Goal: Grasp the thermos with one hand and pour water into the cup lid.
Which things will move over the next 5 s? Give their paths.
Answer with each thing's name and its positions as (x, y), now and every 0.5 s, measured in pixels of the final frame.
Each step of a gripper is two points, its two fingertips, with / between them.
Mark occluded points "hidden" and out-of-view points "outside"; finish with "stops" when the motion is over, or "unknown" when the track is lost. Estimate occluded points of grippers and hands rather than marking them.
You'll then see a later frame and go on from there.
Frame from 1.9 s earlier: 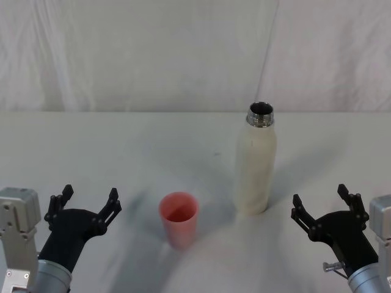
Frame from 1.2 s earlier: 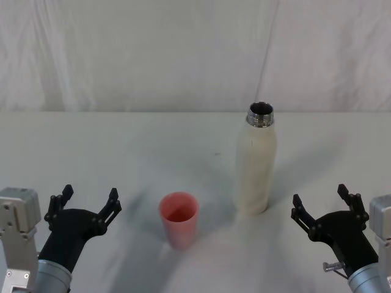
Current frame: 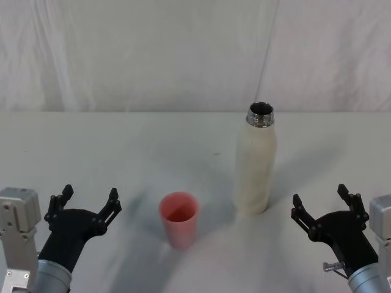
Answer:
cream thermos bottle: (255, 161) (255, 161) (255, 161) (255, 161) (255, 161) (254, 160) (253, 159) (251, 158) (255, 158) (264, 155) (273, 156)
robot's right gripper: (293, 186)/(335, 178) (290, 183)/(332, 174) (268, 174)/(308, 163) (249, 168)/(288, 155) (242, 158)/(280, 147) (239, 155)/(276, 145) (230, 154)/(266, 145) (226, 155)/(261, 146) (231, 155)/(265, 147) (241, 154)/(277, 145) (248, 155)/(285, 145)

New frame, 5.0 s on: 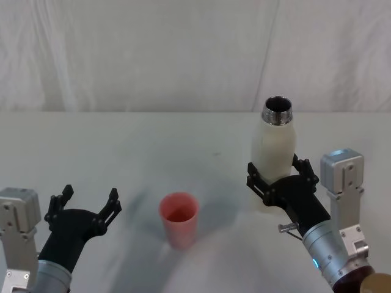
cream thermos bottle: (273, 156) (272, 156) (272, 156) (272, 156) (272, 156) (272, 156) (270, 156) (262, 155) (253, 158) (250, 163) (250, 168)
robot's right gripper: (248, 155)/(285, 145) (247, 155)/(284, 145) (246, 155)/(283, 145) (246, 155)/(283, 145) (246, 155)/(283, 145) (246, 155)/(283, 145) (245, 154)/(282, 143) (244, 161)/(277, 136) (243, 168)/(268, 136) (240, 169)/(258, 136) (242, 174)/(252, 141)

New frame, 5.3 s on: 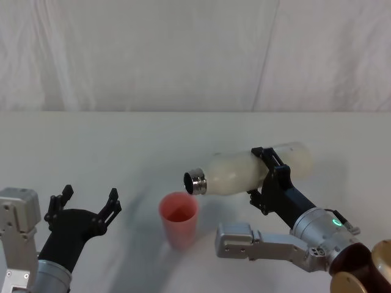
cream thermos bottle: (250, 170) (249, 169) (249, 167) (248, 165) (248, 164) (248, 164) (248, 165) (247, 165) (246, 159) (252, 151) (259, 147)
robot's right gripper: (242, 176)/(251, 142) (242, 176)/(249, 143) (242, 173)/(247, 140) (243, 170)/(247, 138) (242, 169)/(247, 137) (242, 170)/(246, 137) (241, 171)/(246, 138) (238, 170)/(251, 137) (234, 165)/(257, 133) (235, 155)/(269, 129) (235, 148)/(271, 133)

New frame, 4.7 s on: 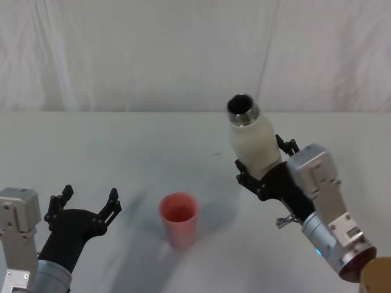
cream thermos bottle: (257, 149) (261, 146) (262, 148) (267, 146) (269, 147) (265, 149) (260, 150) (255, 150) (252, 150) (257, 153) (259, 156)
robot's right gripper: (235, 151)/(270, 129) (236, 148)/(271, 136) (238, 150)/(272, 138) (242, 147)/(277, 135) (248, 146)/(282, 135) (245, 147)/(278, 137) (236, 148)/(269, 139) (232, 146)/(265, 138) (226, 148)/(259, 140) (234, 151)/(267, 142) (236, 153)/(269, 144)

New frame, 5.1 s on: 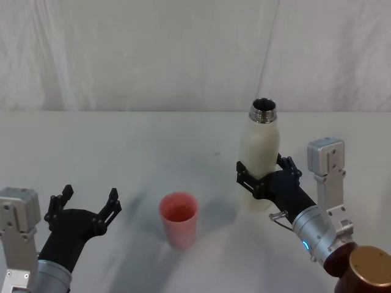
robot's right gripper: (236, 154)/(268, 145) (235, 155)/(269, 145) (239, 155)/(274, 146) (248, 168)/(285, 158) (260, 180)/(300, 169) (274, 183)/(315, 174) (284, 176)/(325, 168) (288, 175)/(329, 168) (290, 176)/(331, 169) (288, 175)/(328, 169) (283, 176)/(323, 169)

